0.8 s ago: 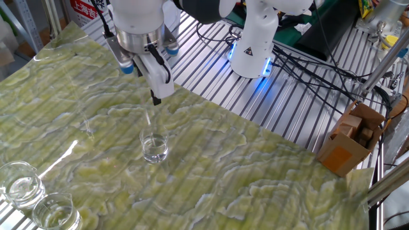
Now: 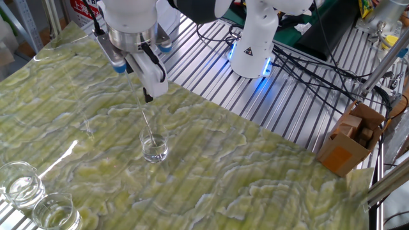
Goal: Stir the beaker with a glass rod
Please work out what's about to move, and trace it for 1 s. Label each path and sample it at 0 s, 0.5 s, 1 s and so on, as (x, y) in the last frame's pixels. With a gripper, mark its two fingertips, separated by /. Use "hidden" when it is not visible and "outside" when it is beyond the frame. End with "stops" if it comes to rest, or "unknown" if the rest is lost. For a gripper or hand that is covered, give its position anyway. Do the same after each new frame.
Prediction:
gripper: (131, 74)/(147, 99) (128, 71)/(144, 95) (122, 70)/(139, 94)

